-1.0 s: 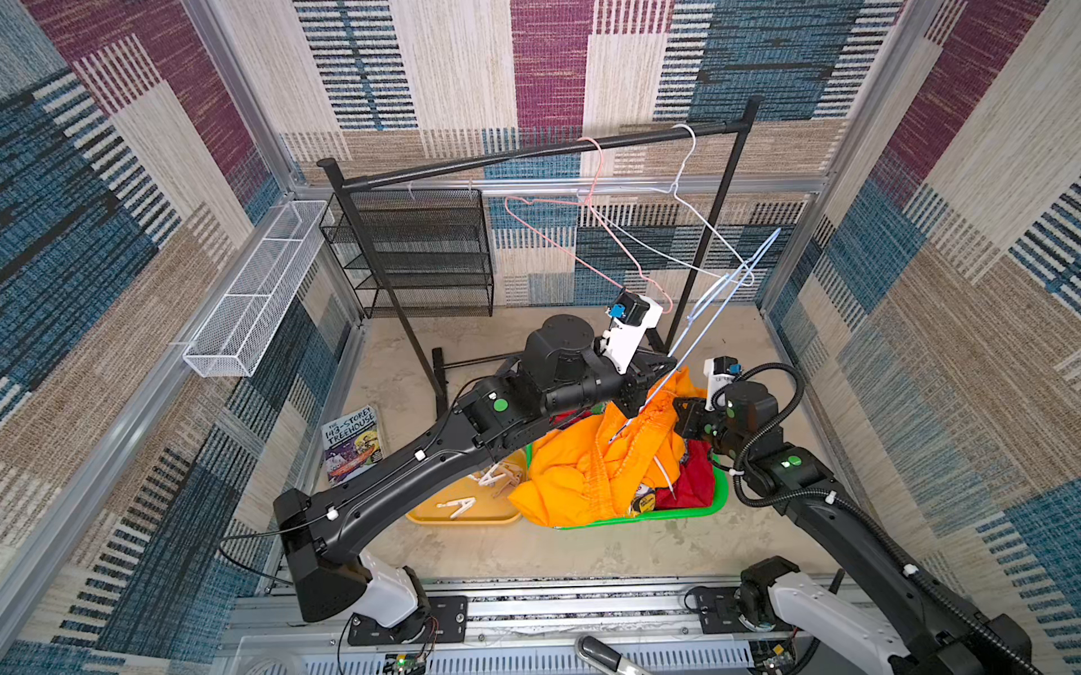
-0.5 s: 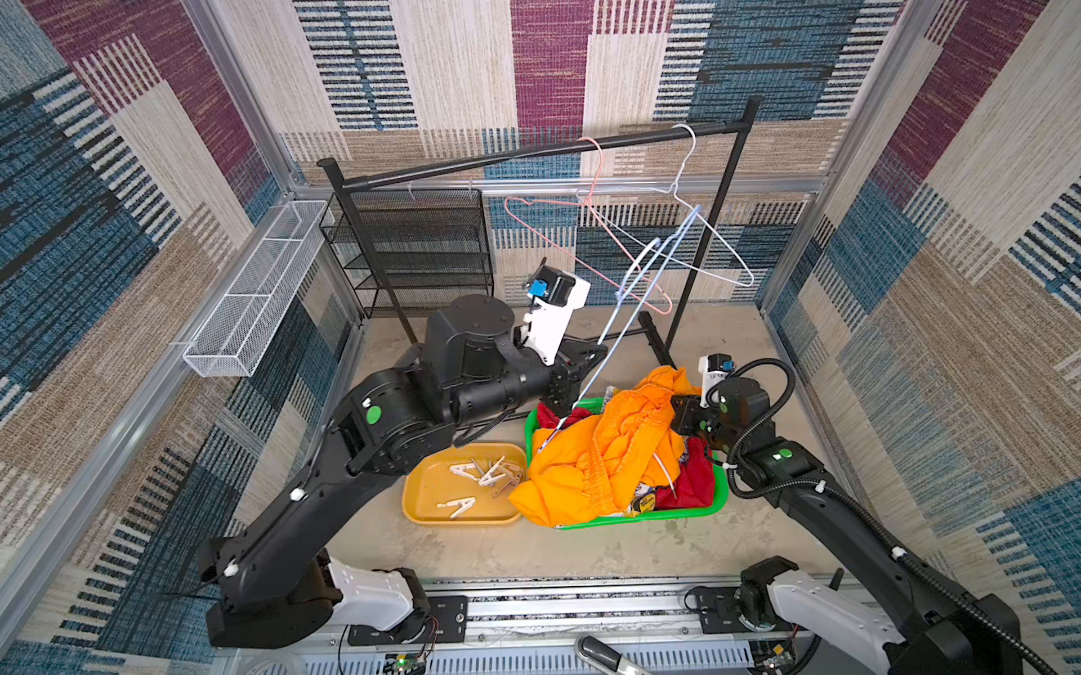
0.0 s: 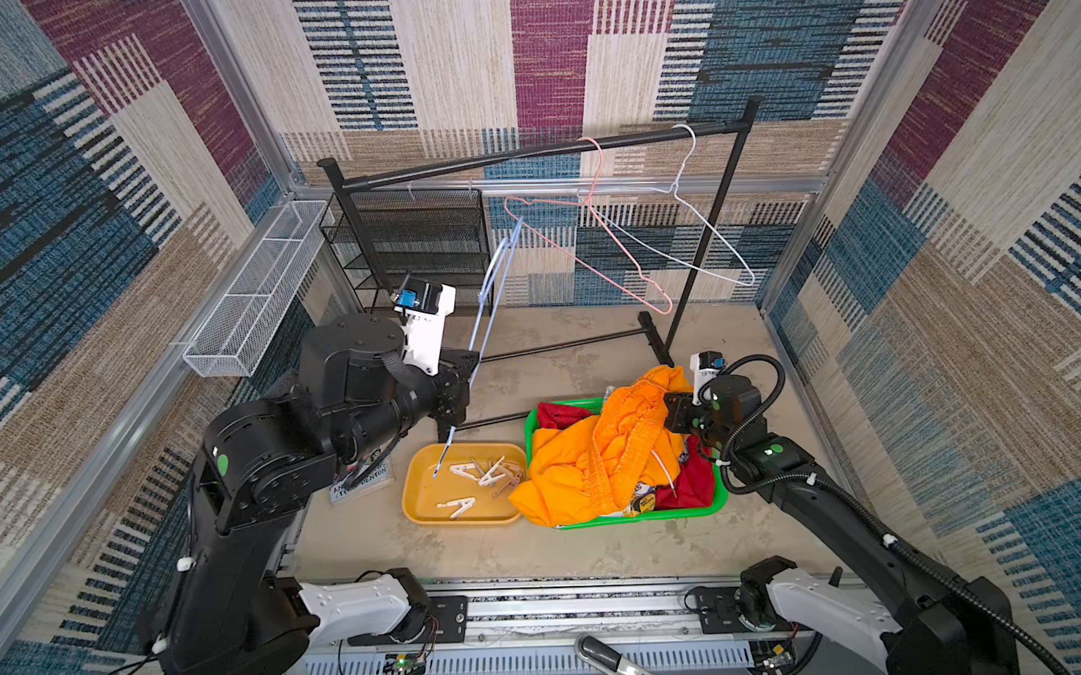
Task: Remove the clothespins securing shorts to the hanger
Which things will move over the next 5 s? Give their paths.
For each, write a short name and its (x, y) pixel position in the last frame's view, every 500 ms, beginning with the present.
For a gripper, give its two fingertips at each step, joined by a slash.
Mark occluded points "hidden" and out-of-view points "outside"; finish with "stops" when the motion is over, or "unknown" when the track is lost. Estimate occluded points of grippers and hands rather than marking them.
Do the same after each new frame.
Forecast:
light blue wire hanger: (485, 314) (458, 302) (440, 278) (426, 255) (424, 249) (414, 251) (410, 252) (407, 252) stops
yellow tray with clothespins: (466, 484) (466, 484) (466, 484) (466, 484) (466, 484) (466, 484) (466, 484) (466, 484) (466, 484) (468, 494) (470, 506)
robot's left gripper: (477, 356)/(480, 357) (459, 326)/(462, 326) (452, 295)/(455, 294) (428, 266)/(431, 265) (424, 254)/(426, 253) (418, 276)/(435, 265) (401, 338)/(445, 321) (380, 427)/(426, 408) (387, 439)/(430, 423) (407, 412)/(449, 407) (405, 403)/(447, 401)
robot's right gripper: (665, 397)/(666, 397) (647, 401)/(647, 401) (632, 412)/(632, 412) (625, 414)/(625, 414) (621, 415)/(621, 415) (615, 413)/(628, 410) (632, 375)/(675, 369) (706, 366)/(752, 379) (706, 400)/(751, 409) (706, 386)/(750, 393) (703, 389)/(747, 393)

